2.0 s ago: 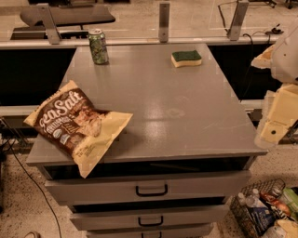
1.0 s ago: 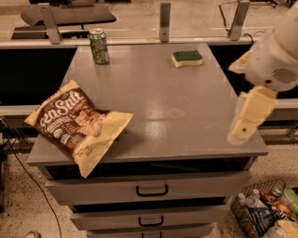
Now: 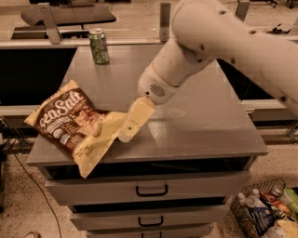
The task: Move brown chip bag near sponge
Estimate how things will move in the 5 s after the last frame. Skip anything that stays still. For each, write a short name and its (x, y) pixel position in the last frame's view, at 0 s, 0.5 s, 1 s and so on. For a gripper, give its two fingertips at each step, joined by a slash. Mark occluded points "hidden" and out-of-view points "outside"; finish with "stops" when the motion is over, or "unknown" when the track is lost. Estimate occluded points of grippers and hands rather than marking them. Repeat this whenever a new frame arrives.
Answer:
brown chip bag: (77, 125) (77, 125) (77, 125) (82, 123) (100, 114) (128, 102) (168, 87) (171, 86) (188, 78) (216, 62) (229, 56)
green and yellow sponge: hidden hidden hidden hidden hidden hidden (186, 59) (186, 59) (188, 58) (197, 54) (200, 53)
robot gripper: (123, 139)/(132, 109) (109, 136)/(117, 113) (96, 141)/(105, 120) (101, 139)/(105, 130) (117, 129)/(119, 125) (142, 116)/(144, 112) (180, 100)/(182, 96) (183, 97)/(184, 94) (198, 89)/(199, 86) (224, 71)/(225, 68) (237, 63)/(238, 60)

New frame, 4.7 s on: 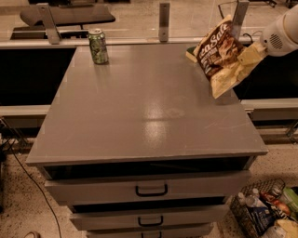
brown chip bag: (225, 57) (232, 55) (235, 57) (238, 62) (234, 65) (227, 67) (222, 69) (218, 70) (215, 69) stops
robot gripper: (233, 66)/(234, 62) (239, 62)/(240, 59) (241, 64)/(242, 60) (241, 67)/(242, 63) (234, 70)/(235, 67) (224, 74)/(224, 70) (215, 77)/(215, 73) (206, 80)/(207, 75) (195, 80)/(199, 73) (189, 80)/(195, 70) (193, 81)/(200, 66)

